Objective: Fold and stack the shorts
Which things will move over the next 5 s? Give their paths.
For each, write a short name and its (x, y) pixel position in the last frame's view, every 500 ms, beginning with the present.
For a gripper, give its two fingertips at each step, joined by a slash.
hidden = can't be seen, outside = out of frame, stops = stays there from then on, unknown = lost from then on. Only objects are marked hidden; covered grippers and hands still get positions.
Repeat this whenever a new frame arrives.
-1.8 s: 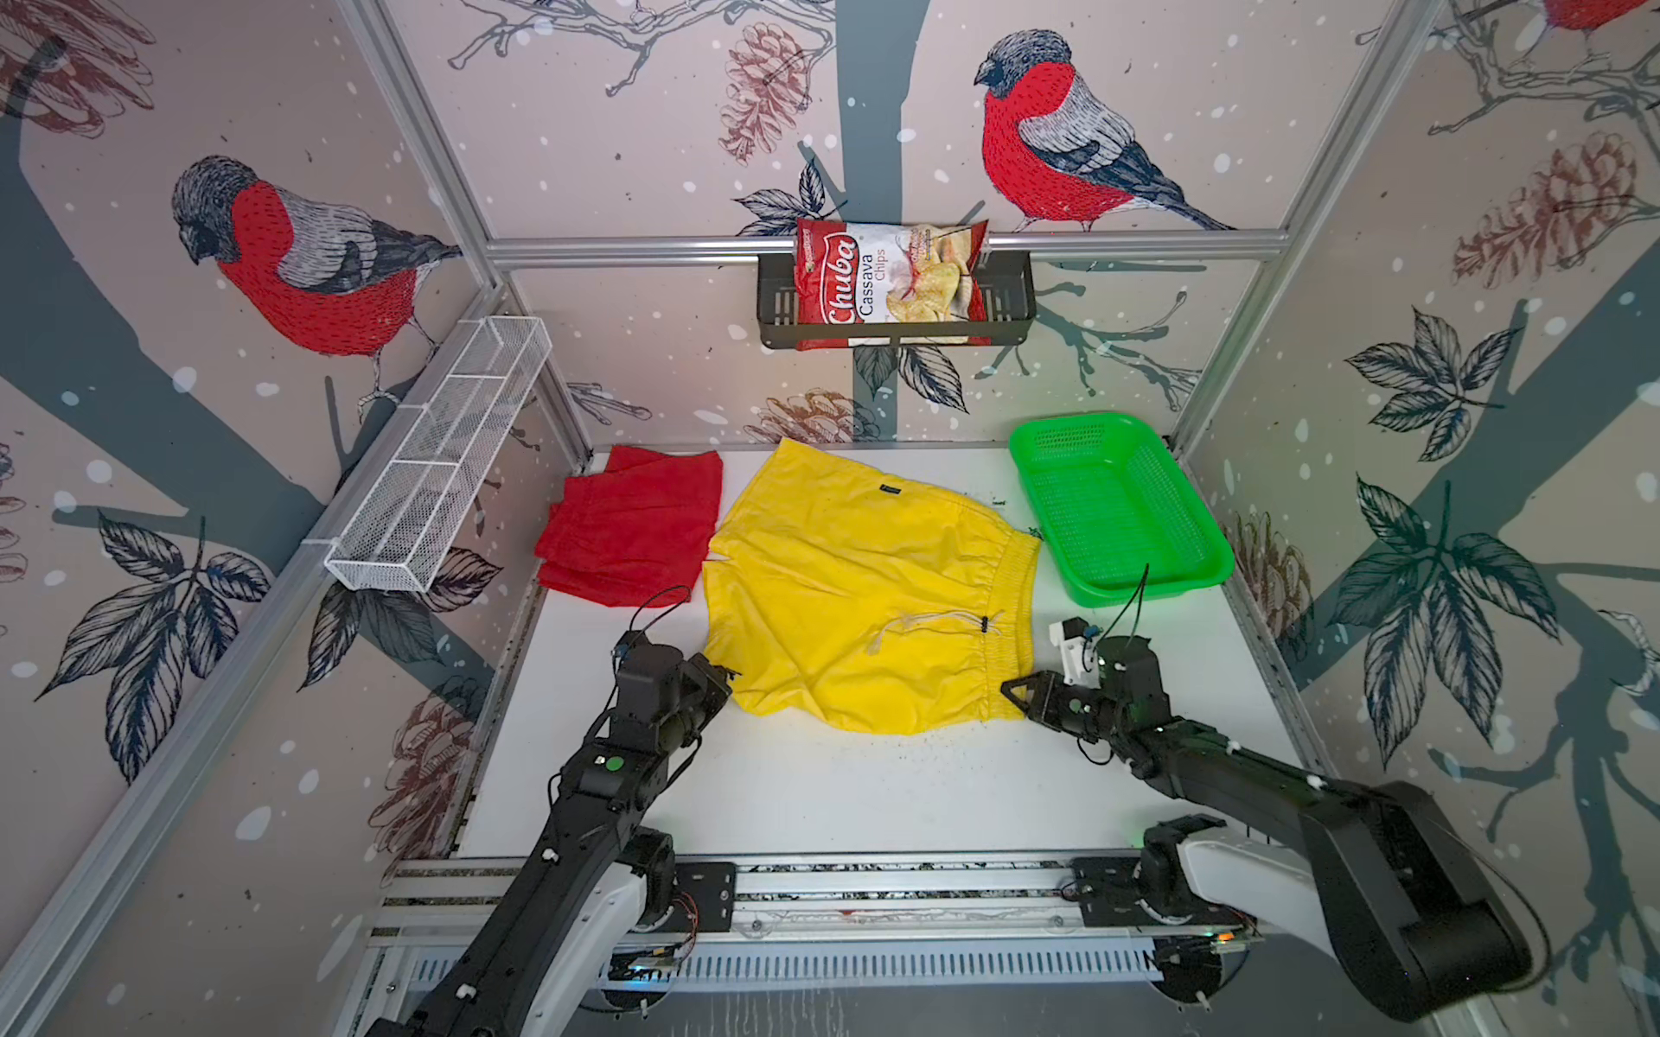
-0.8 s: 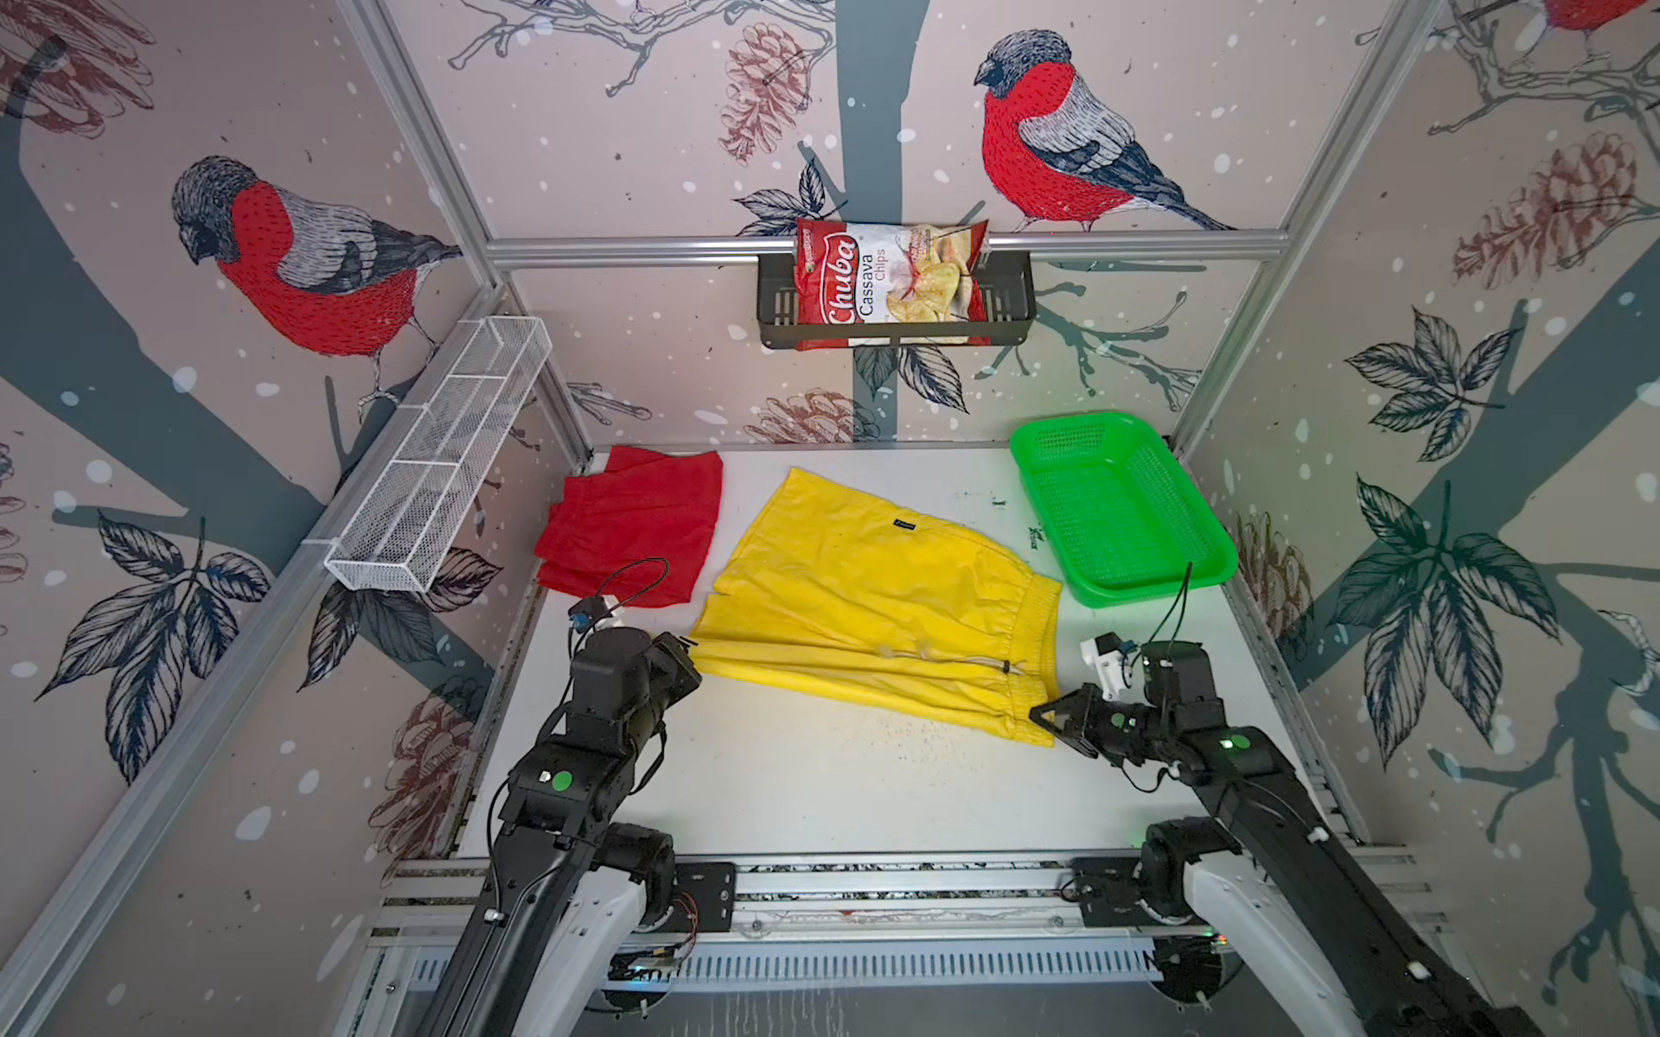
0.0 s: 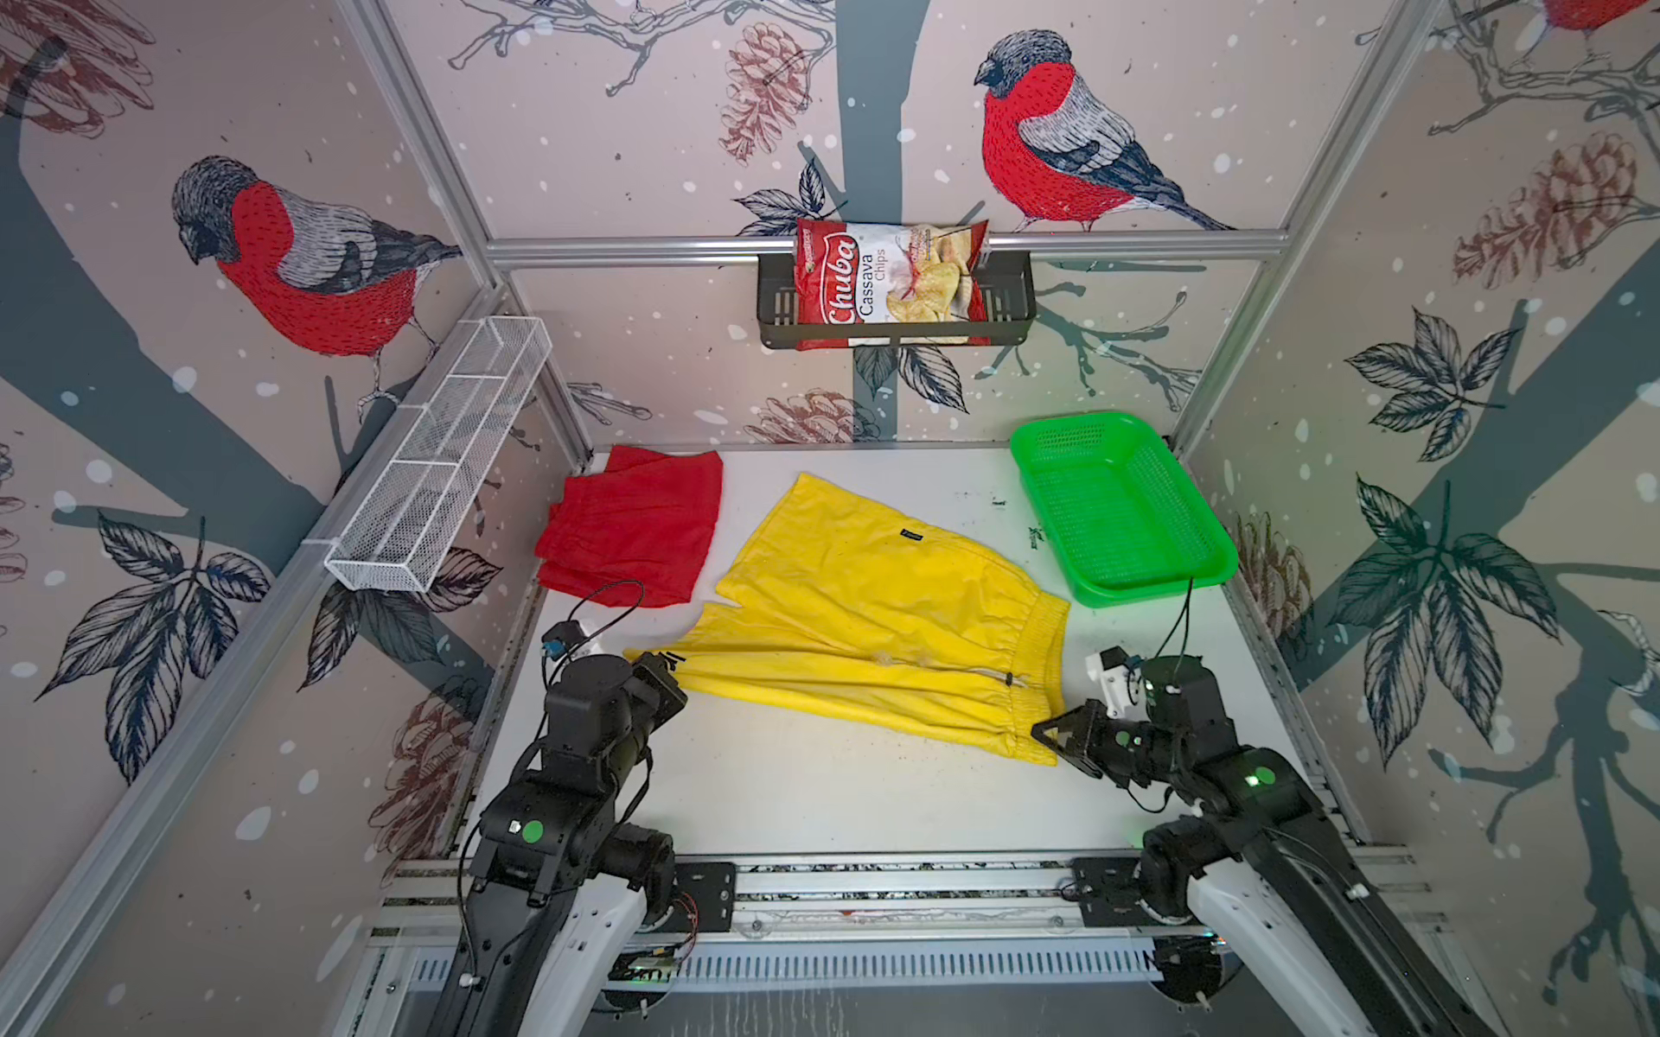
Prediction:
yellow shorts: (877, 622) (881, 605) (879, 603) (877, 605) (875, 606) (880, 600) (885, 594) (888, 586) stops
robot's left gripper: (660, 660)/(660, 659) (677, 570)/(678, 569) (673, 530)/(674, 529) (677, 563)/(678, 563) (695, 506)/(696, 506) (703, 499)/(703, 498) (729, 484)/(730, 483) (745, 462)/(746, 462) (771, 463)/(772, 463) (791, 494)/(800, 491) (779, 481)/(816, 471)
robot's right gripper: (1034, 731)/(1036, 732) (1040, 697)/(1041, 699) (1055, 668)/(1056, 669) (1053, 699)/(1055, 701) (1055, 660)/(1056, 662) (1055, 658)/(1056, 659) (1057, 649)/(1059, 651) (1059, 631)/(1061, 633) (1061, 622)/(1063, 624) (1061, 627)/(1076, 643) (1051, 578)/(1078, 594)

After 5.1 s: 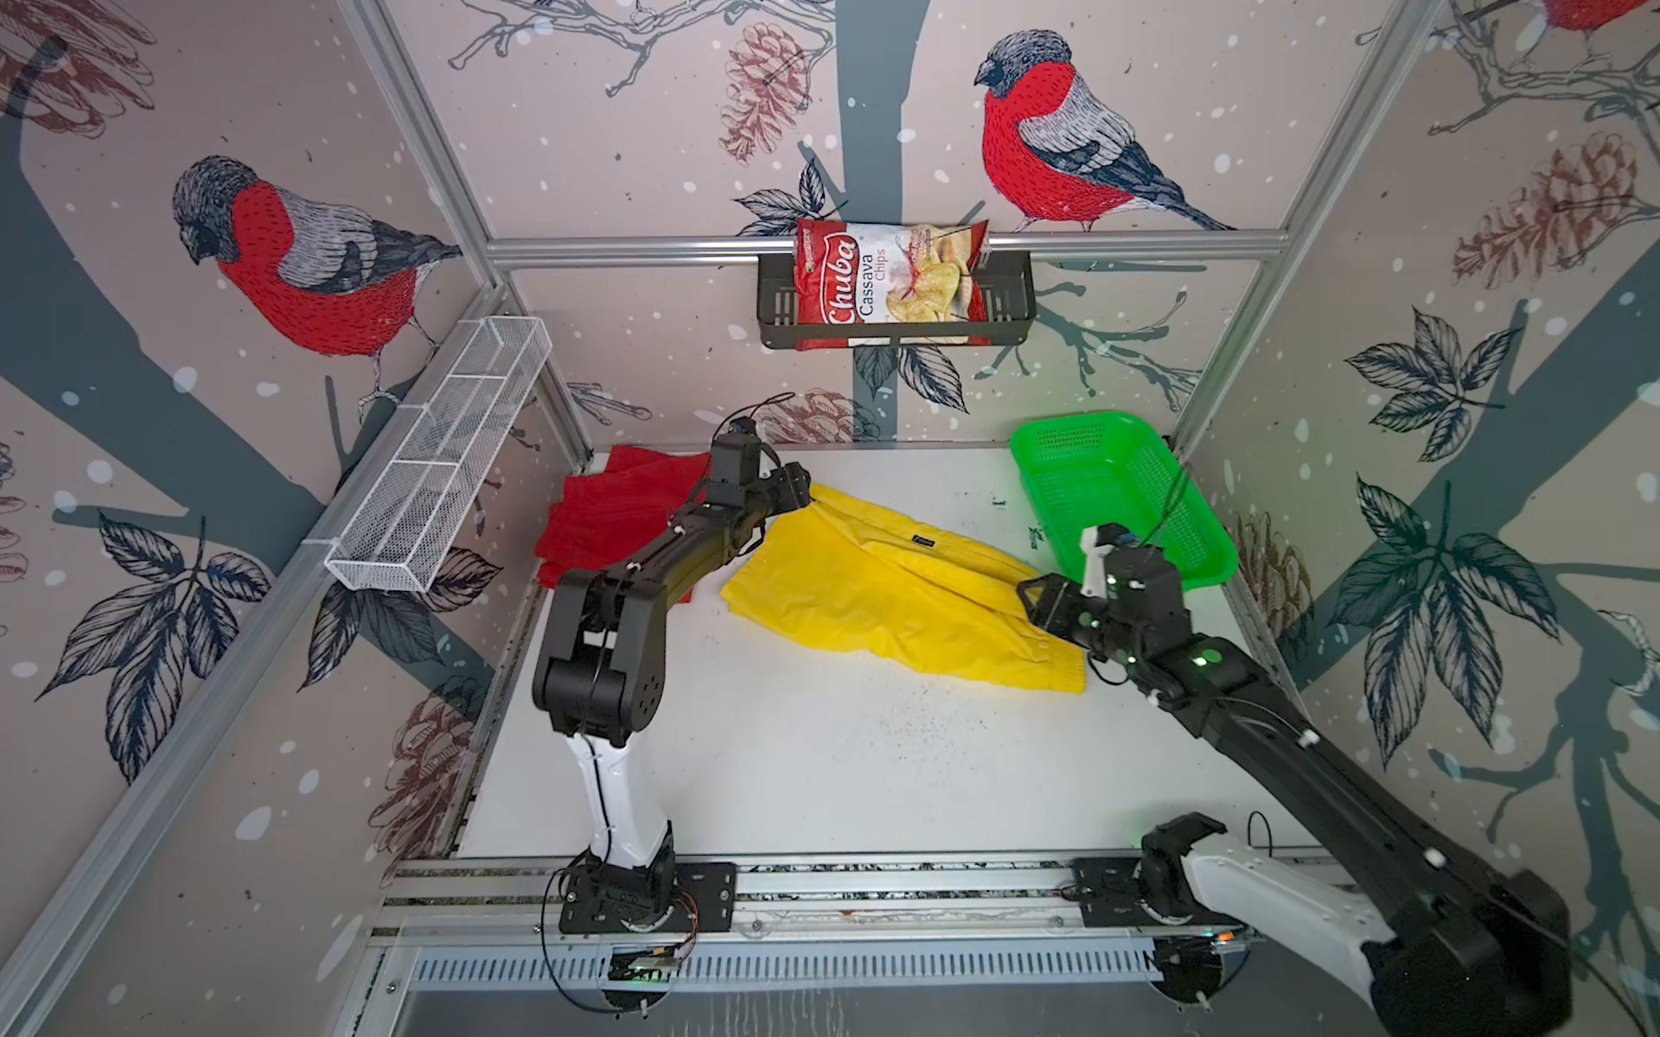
yellow shorts: (897, 588) (910, 588) (904, 593) (893, 599) (886, 606) (877, 624) (886, 639) stops
robot's left gripper: (772, 486)/(808, 477) (779, 592)/(789, 588) (765, 613)/(773, 609) (746, 618)/(758, 613) (767, 624)/(775, 619) (723, 670)/(730, 663) (750, 592)/(762, 587) (828, 544)/(834, 542) (789, 540)/(795, 538) (813, 528)/(828, 525) (782, 634)/(793, 631)
robot's right gripper: (1018, 587)/(1044, 598) (895, 599)/(921, 601) (925, 544)/(950, 549) (923, 529)/(949, 530) (958, 618)/(982, 624) (985, 663)/(1009, 670) (992, 596)/(1017, 602) (945, 577)/(969, 583) (954, 575)/(979, 582) (1024, 565)/(1050, 576) (1030, 670)/(1053, 683)

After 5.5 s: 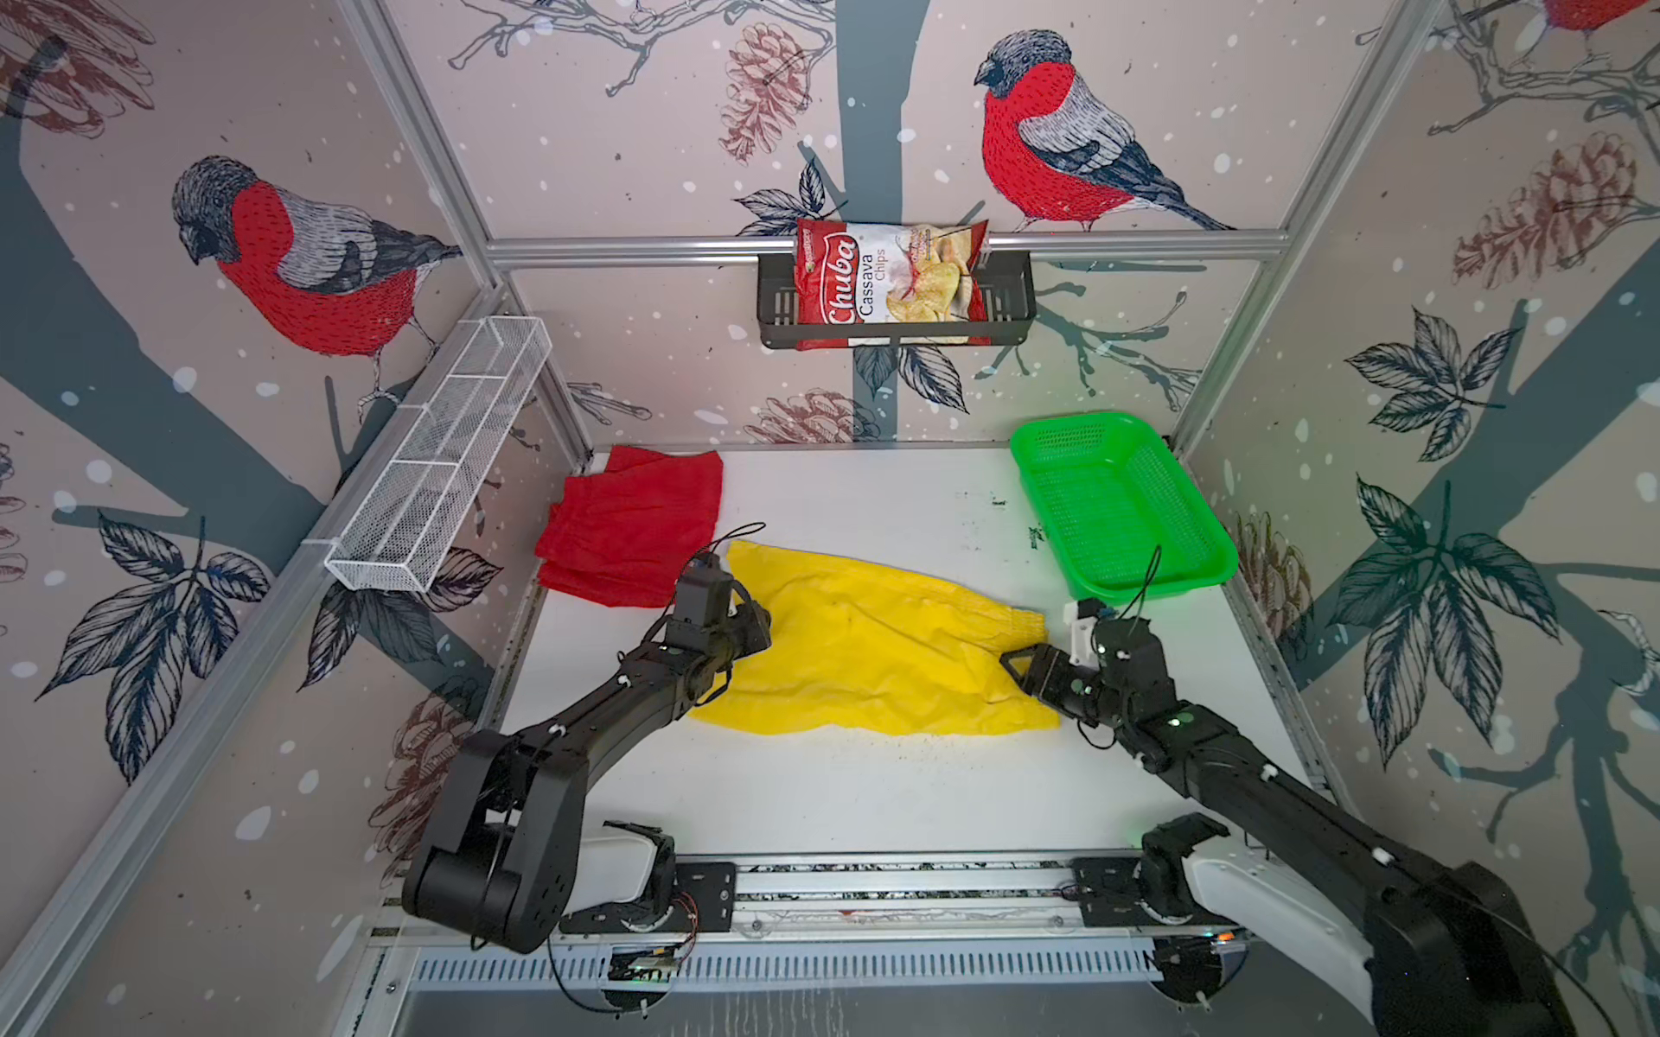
yellow shorts: (869, 648) (861, 646) (859, 646) (854, 646) (848, 648) (862, 645) (881, 641) (940, 624) (960, 604) (929, 603) (921, 612)
robot's left gripper: (750, 623)/(771, 616) (939, 604)/(966, 634) (1025, 678)/(1035, 725) (1025, 703)/(1028, 722) (1018, 710)/(1020, 717) (1022, 702)/(1024, 709) (1010, 681)/(1024, 718) (894, 612)/(923, 626) (821, 639)/(848, 636) (844, 645)/(858, 642) (829, 649)/(849, 643)
robot's right gripper: (1003, 657)/(1026, 671) (1094, 619)/(1112, 641) (1089, 637)/(1108, 661) (1075, 656)/(1095, 685) (1044, 667)/(1059, 706) (1028, 664)/(1038, 705) (1041, 640)/(1045, 646) (1086, 569)/(1091, 572) (1043, 523)/(1049, 524) (956, 536)/(962, 536) (869, 584)/(895, 583)

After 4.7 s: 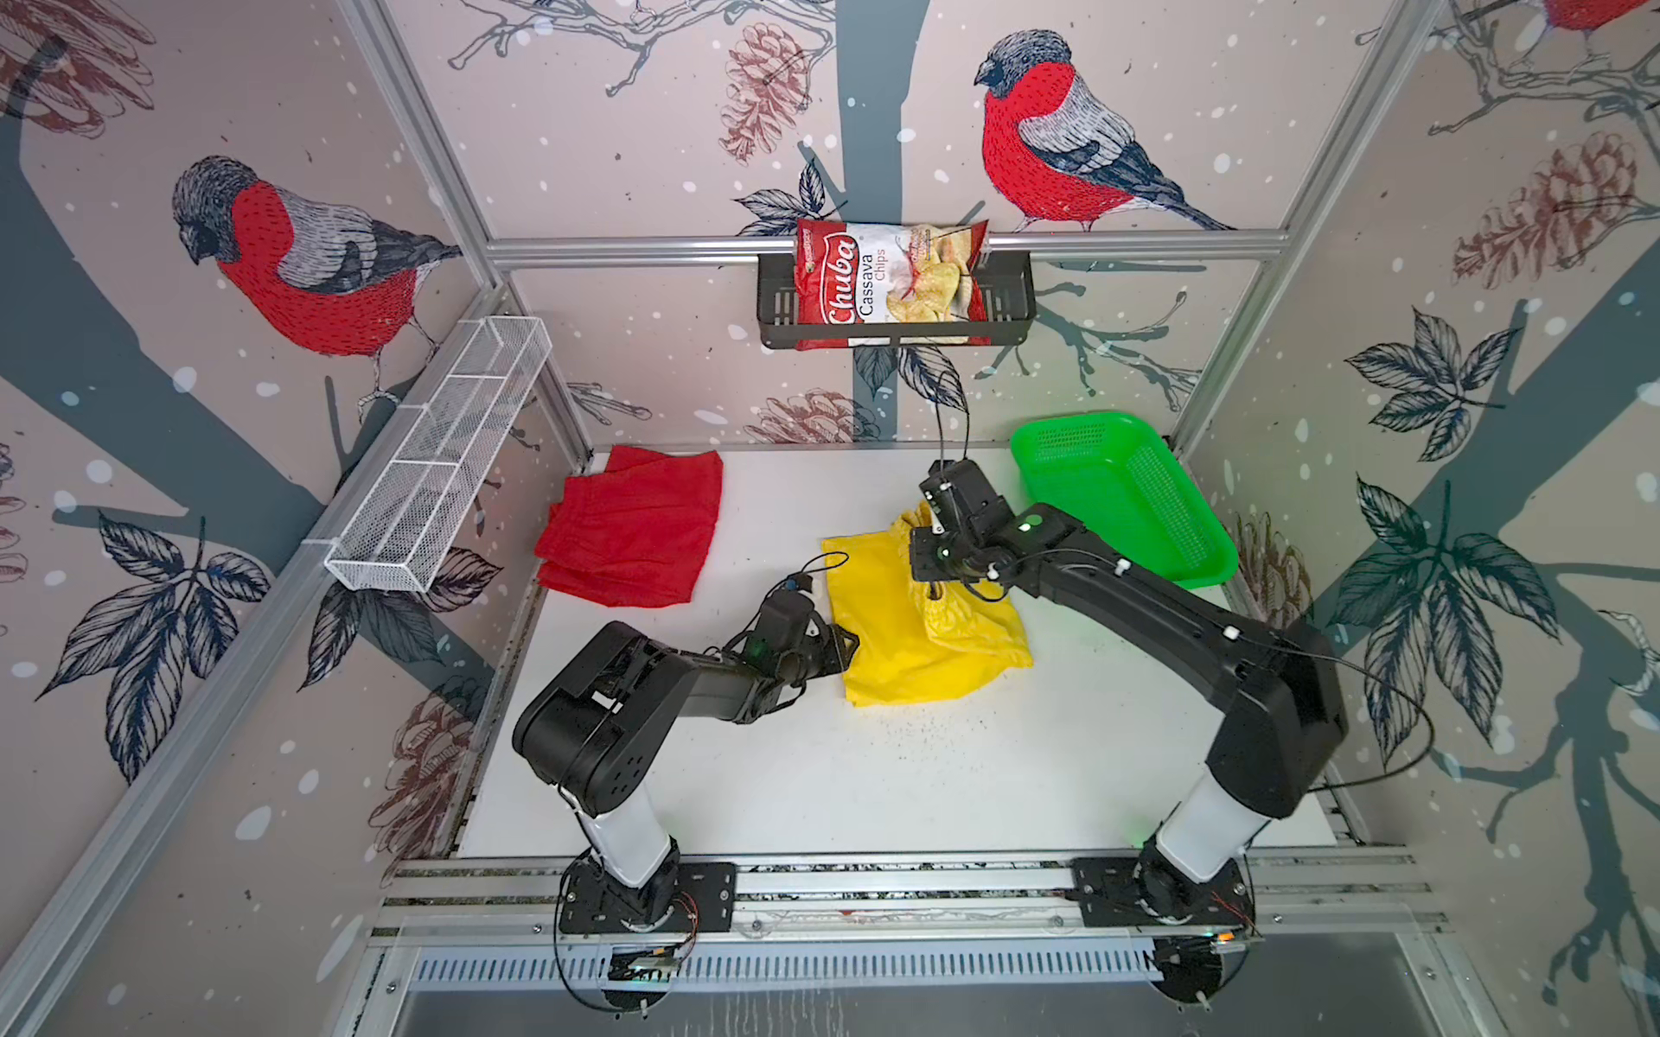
yellow shorts: (923, 609) (920, 615) (918, 617) (918, 617) (916, 617) (912, 617) (902, 610) (880, 591) (859, 573) (794, 548) (739, 526)
robot's left gripper: (844, 645)/(858, 642) (802, 642)/(835, 628) (809, 649)/(835, 633) (835, 653)/(847, 634) (833, 653)/(851, 633) (820, 643)/(848, 626) (839, 635)/(864, 619) (855, 620)/(859, 617) (824, 556)/(831, 556) (748, 506)/(755, 509) (709, 470)/(716, 474)
robot's right gripper: (916, 555)/(922, 555) (847, 577)/(883, 575) (894, 615)/(909, 616) (907, 640)/(916, 641) (901, 641)/(910, 643) (902, 642)/(911, 644) (891, 644)/(899, 646) (876, 638)/(885, 641) (943, 605)/(965, 613) (966, 634)/(988, 642) (967, 639)/(987, 647)

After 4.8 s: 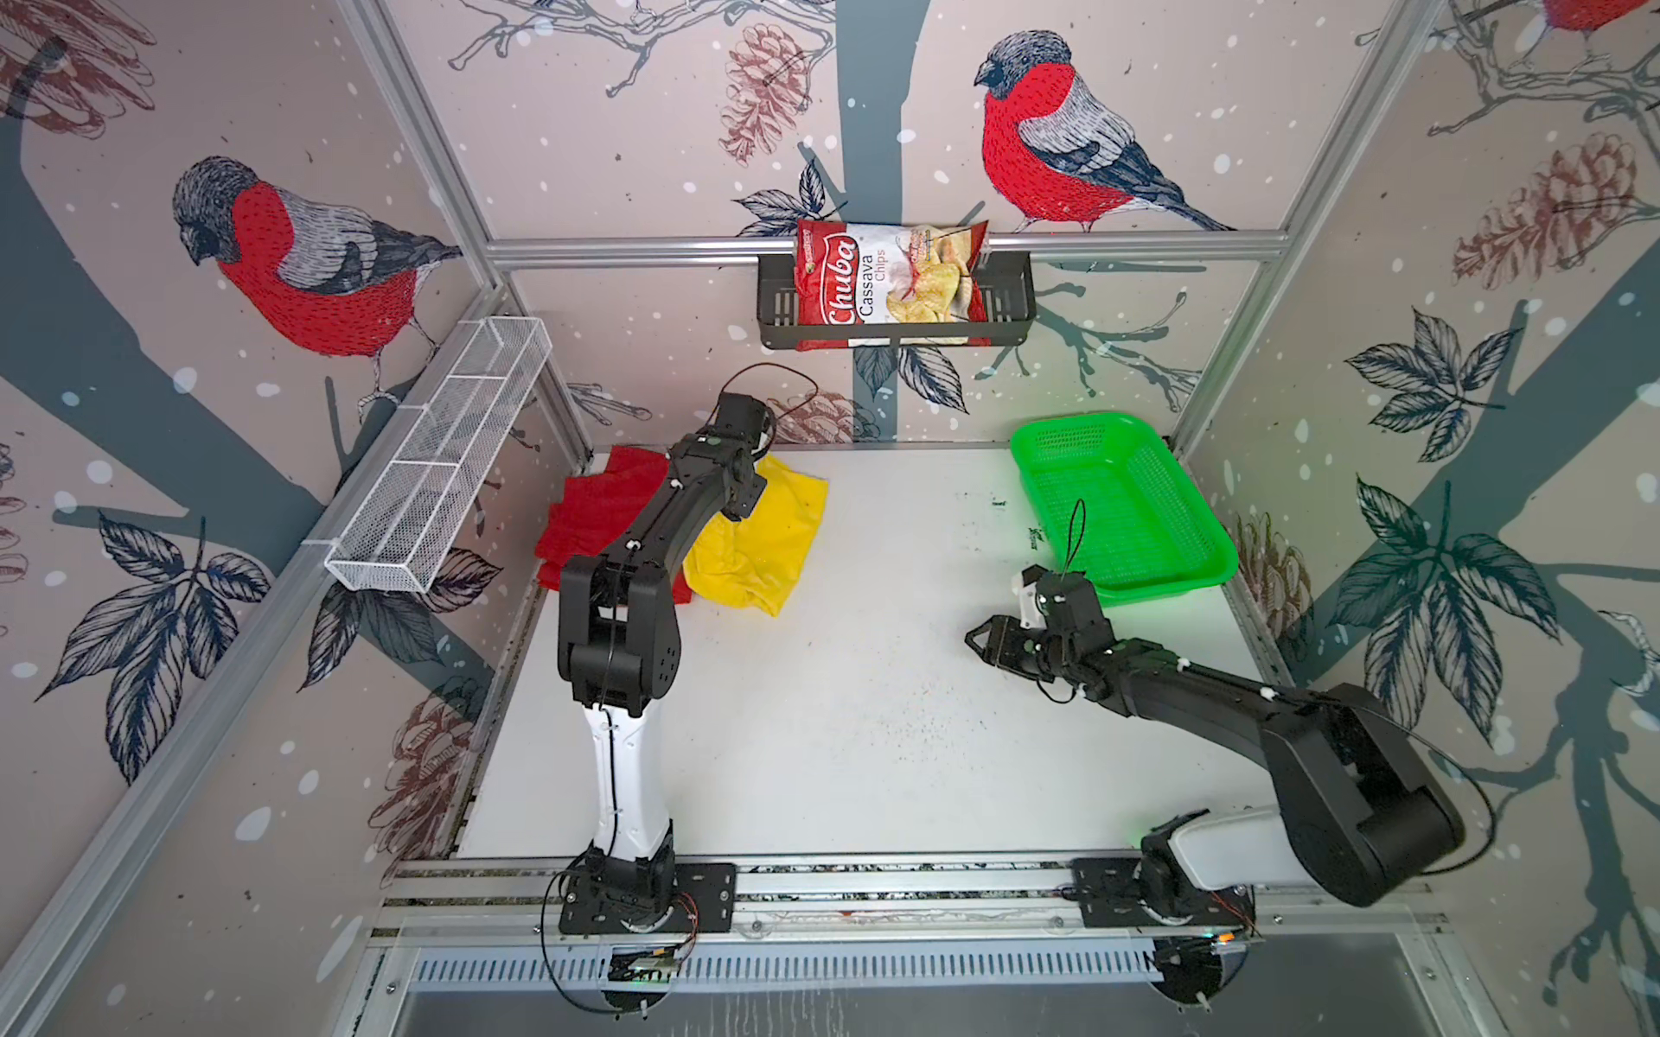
yellow shorts: (752, 537) (724, 513) (702, 494) (693, 490) (677, 506) (659, 509) (639, 512) (631, 515) (632, 514) (639, 514) (651, 516)
robot's left gripper: (720, 488)/(727, 491) (705, 450)/(712, 454) (687, 435)/(694, 440) (675, 442)/(682, 446) (647, 457)/(654, 461) (618, 472)/(625, 476) (573, 454)/(614, 470) (604, 454)/(648, 465) (616, 532)/(659, 535) (655, 540)/(698, 537) (681, 491)/(729, 486)
robot's right gripper: (967, 638)/(988, 646) (965, 640)/(986, 649) (953, 635)/(974, 643) (949, 633)/(969, 640) (949, 633)/(969, 641) (948, 637)/(969, 645) (947, 636)/(968, 643) (940, 623)/(961, 630) (944, 618)/(967, 626) (948, 616)/(971, 623) (957, 595)/(982, 602)

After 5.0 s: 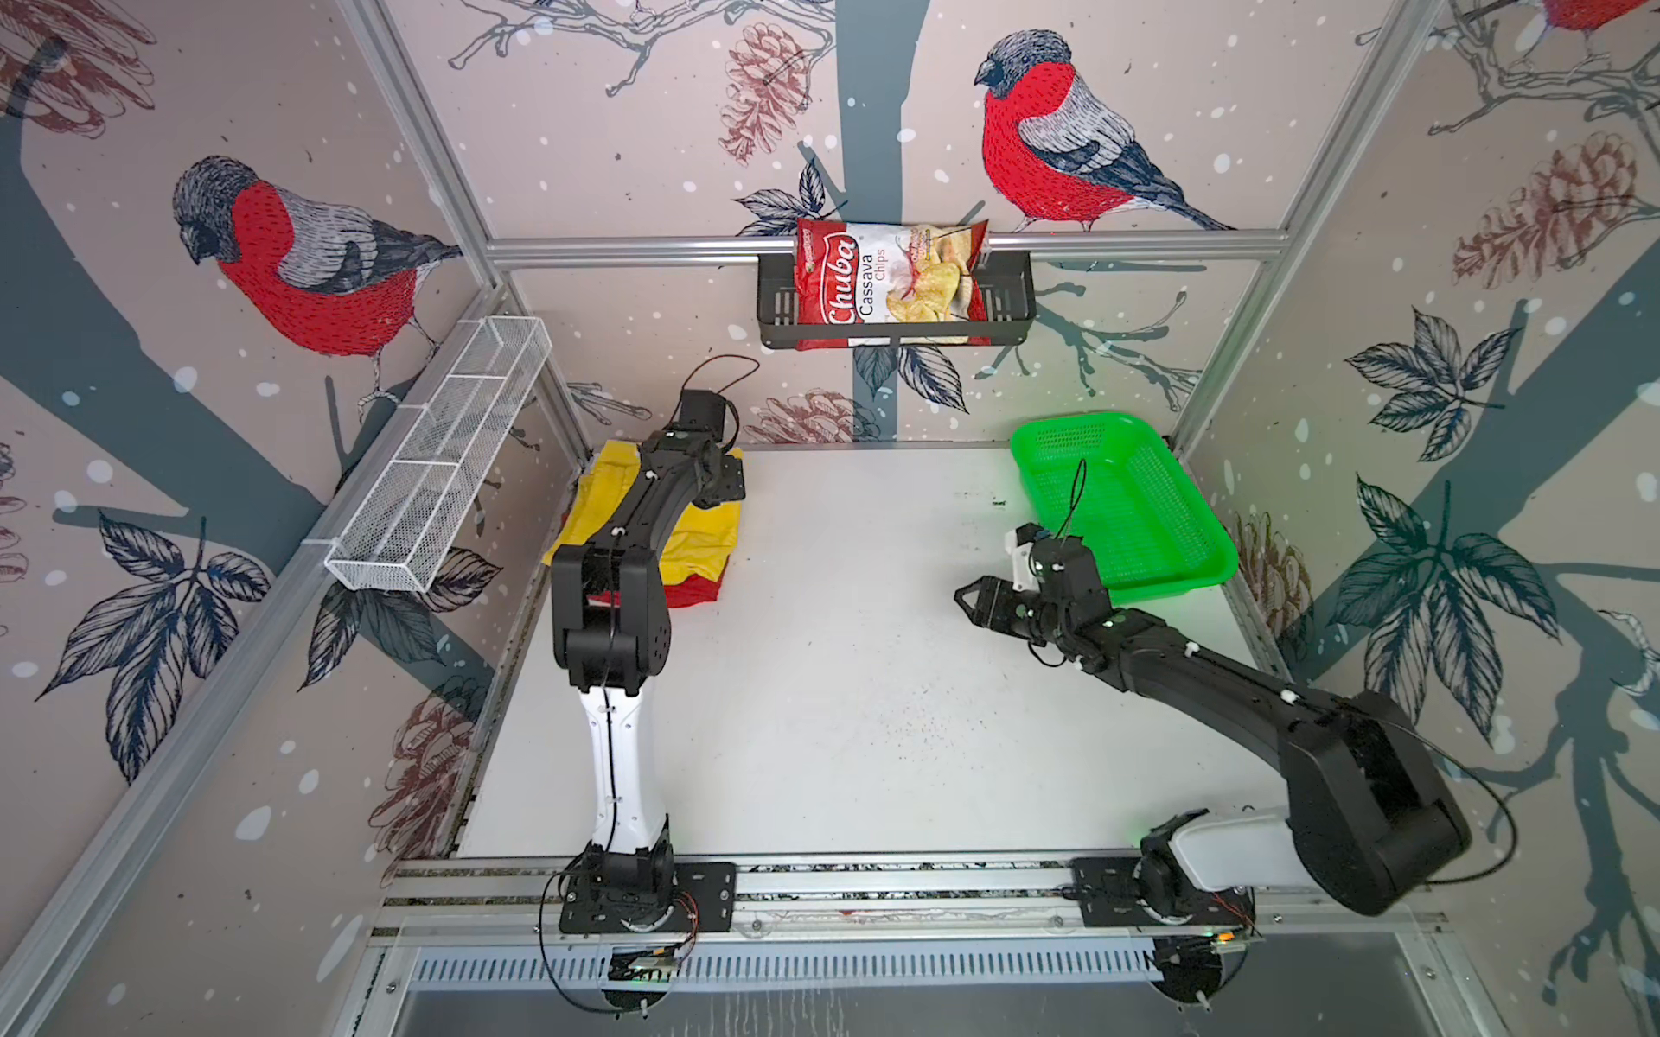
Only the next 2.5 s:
robot's left gripper: (681, 491)/(729, 487) (654, 534)/(721, 532) (639, 589)/(705, 580) (628, 585)/(695, 573) (630, 605)/(695, 595) (626, 590)/(690, 575)
robot's right gripper: (957, 595)/(982, 602) (1092, 526)/(1154, 543) (1118, 594)/(1186, 607) (1096, 590)/(1159, 597) (1092, 573)/(1153, 580) (1091, 572)/(1153, 579)

